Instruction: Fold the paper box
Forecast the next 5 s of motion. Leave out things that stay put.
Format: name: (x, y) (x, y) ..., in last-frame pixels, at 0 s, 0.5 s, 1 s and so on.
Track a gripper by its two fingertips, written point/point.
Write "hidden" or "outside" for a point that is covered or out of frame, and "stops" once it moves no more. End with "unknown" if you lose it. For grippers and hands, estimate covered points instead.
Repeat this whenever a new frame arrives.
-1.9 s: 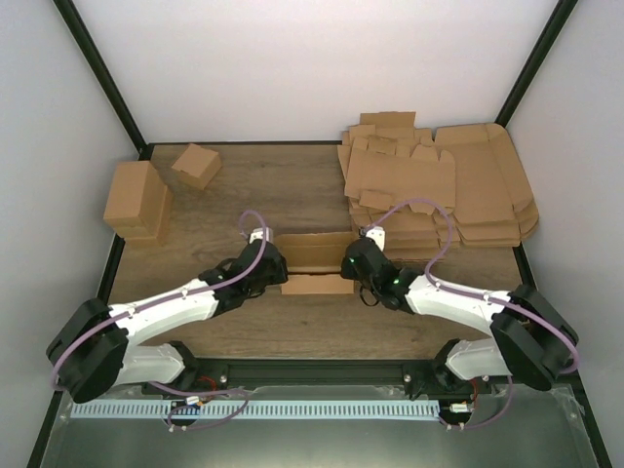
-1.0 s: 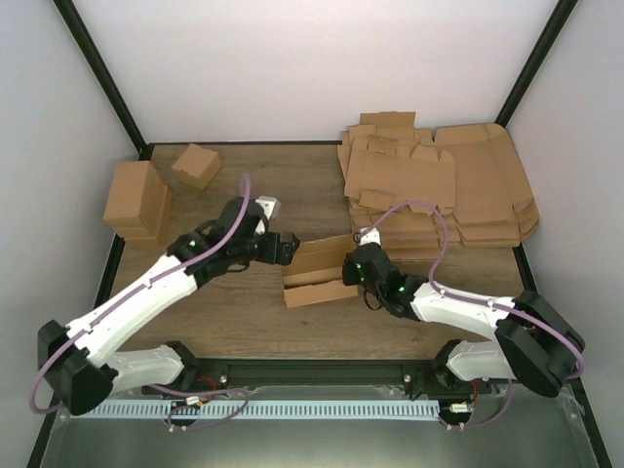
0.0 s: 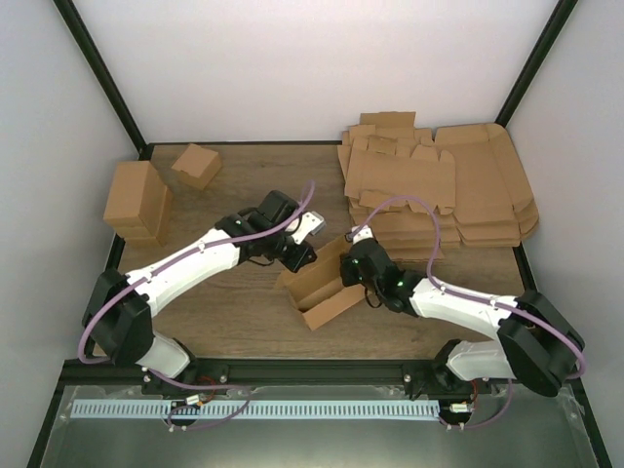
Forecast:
brown cardboard box: (323, 283) (325, 287) (324, 287) (326, 287) (329, 287) (330, 287) (331, 294) (332, 294) (332, 294) (330, 296) (323, 300)
robot's left gripper: (314, 257)/(315, 258) (312, 263)/(313, 264) (312, 262)/(314, 263) (315, 261)/(316, 262) (322, 267)/(323, 267) (327, 273)/(328, 273) (328, 282)/(337, 286) (320, 273)/(338, 282) (323, 277)/(348, 290) (325, 279)/(347, 294) (321, 286)/(332, 304)
robot's right gripper: (341, 257)/(349, 255) (340, 262)/(363, 256) (344, 291)/(362, 288) (340, 322)/(356, 322) (330, 312)/(347, 313) (326, 307)/(346, 309) (322, 301)/(342, 303) (335, 298)/(358, 298) (363, 254)/(388, 259) (366, 242)/(385, 240) (364, 247)/(385, 242)

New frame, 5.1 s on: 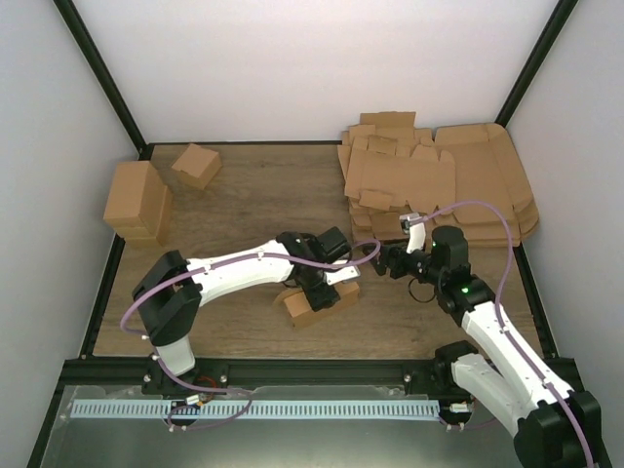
brown cardboard box: (321, 301) (318, 295) (318, 292) (319, 292) (319, 292) (319, 292) (320, 292) (323, 291) (323, 290) stops
robot's left gripper: (320, 285)/(330, 305) (326, 266)/(326, 291) (326, 255)/(327, 291) (288, 233)/(318, 259) (265, 268)/(287, 274) (268, 283)/(285, 287) (267, 289)/(282, 292) (269, 288)/(288, 290) (274, 294)/(290, 293) (280, 292)/(289, 291) (285, 291)/(291, 290)
robot's right gripper: (364, 248)/(385, 243) (366, 253)/(386, 247) (366, 255)/(383, 251) (353, 263)/(367, 255) (342, 261)/(358, 247) (343, 266)/(358, 252) (339, 268)/(354, 255) (337, 261)/(359, 251) (347, 272)/(371, 270) (349, 283)/(368, 285) (350, 283)/(362, 285)

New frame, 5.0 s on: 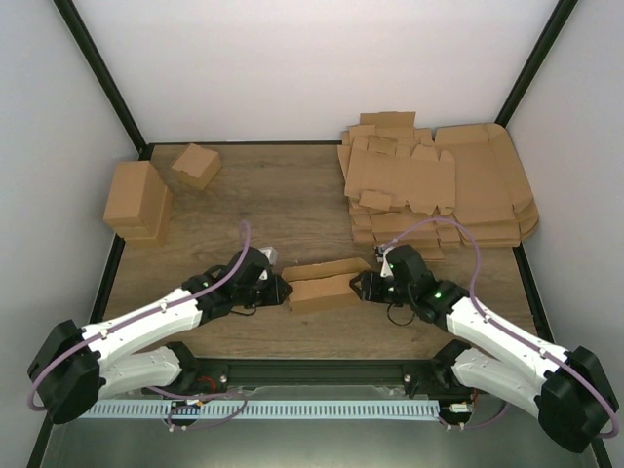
robot's left gripper: (285, 291)/(291, 290) (286, 289)/(291, 289) (287, 287)/(290, 287) (277, 282)/(289, 281) (264, 288)/(287, 287) (256, 283)/(288, 283) (259, 276)/(289, 281) (268, 272)/(287, 277) (269, 269)/(286, 274) (270, 261)/(289, 266) (290, 299)/(299, 300)
robot's right gripper: (350, 283)/(362, 285) (351, 284)/(361, 286) (351, 286)/(361, 288) (348, 290)/(360, 292) (351, 289)/(368, 291) (352, 284)/(371, 285) (353, 285)/(373, 286) (352, 285)/(372, 285) (349, 290)/(369, 291) (352, 290)/(372, 292) (344, 264)/(363, 257)

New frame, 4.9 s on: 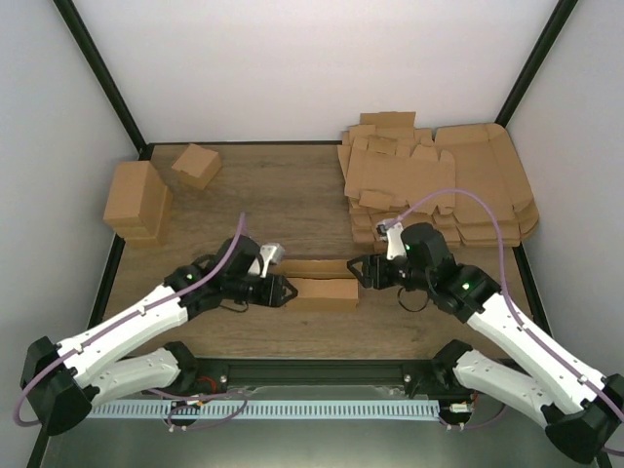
robot's left gripper: (286, 291)/(297, 293) (300, 312)/(307, 311) (305, 304)/(312, 303) (303, 302)/(309, 301) (300, 300)/(306, 299) (297, 299)/(303, 298) (294, 301)/(301, 300) (300, 302)/(309, 300) (308, 308)/(313, 307) (314, 306)/(315, 306) (319, 304)/(319, 304)
robot's right gripper: (348, 265)/(368, 260) (321, 263)/(335, 248) (310, 264)/(318, 251) (313, 264)/(315, 259) (314, 273)/(315, 270) (312, 275)/(321, 259) (309, 274)/(331, 250) (316, 268)/(342, 252) (341, 243)/(343, 242) (329, 271)/(330, 271) (321, 279)/(321, 279)

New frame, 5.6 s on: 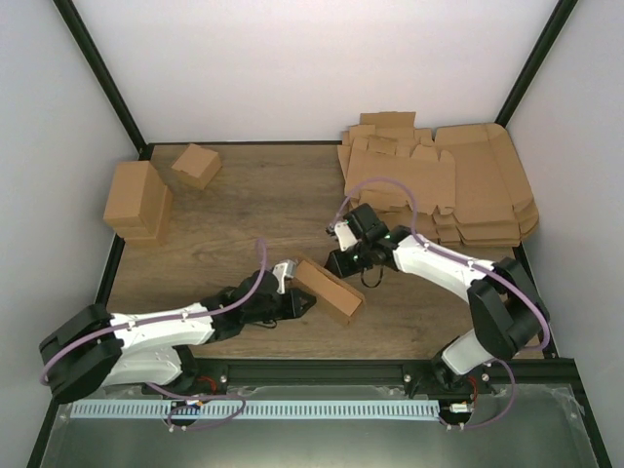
robot's left gripper: (315, 300)/(316, 300) (297, 287)/(298, 287) (270, 243)/(283, 244) (277, 237)/(294, 251) (292, 242)/(302, 257) (298, 253)/(300, 257) (300, 255)/(301, 255) (300, 254)/(301, 254) (298, 256)/(298, 257) (295, 259)/(296, 260) (290, 267)/(300, 269)
robot's right gripper: (326, 269)/(330, 268) (330, 251)/(346, 245) (314, 281)/(338, 264) (319, 292)/(343, 275) (322, 293)/(343, 281) (322, 292)/(342, 281) (321, 291)/(341, 280) (321, 291)/(341, 280) (321, 291)/(342, 279) (328, 291)/(351, 280) (326, 292)/(348, 282)

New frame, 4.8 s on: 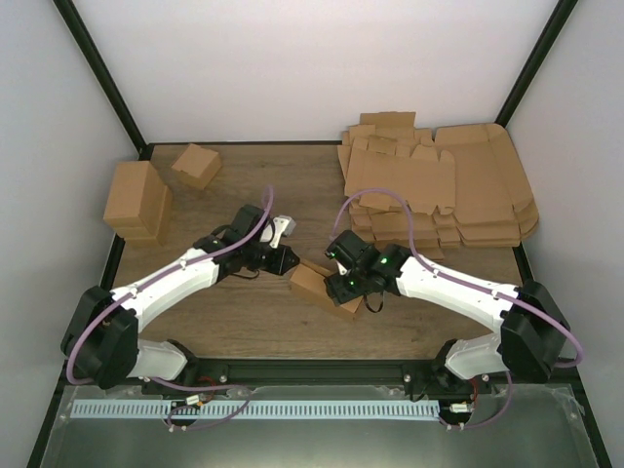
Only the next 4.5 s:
robot's left gripper: (296, 261)/(298, 262) (282, 265)/(291, 268) (289, 266)/(294, 267) (292, 267)/(293, 267) (289, 271)/(289, 272) (286, 274)/(291, 275) (278, 269)/(296, 272) (257, 254)/(288, 261) (270, 269)/(296, 278) (280, 273)/(304, 281)
robot's right gripper: (328, 293)/(350, 283) (326, 292)/(347, 282) (325, 291)/(346, 282) (325, 291)/(346, 282) (324, 291)/(345, 282) (325, 292)/(349, 281) (333, 294)/(358, 287) (349, 302)/(367, 299) (354, 305)/(363, 304) (348, 301)/(354, 301)

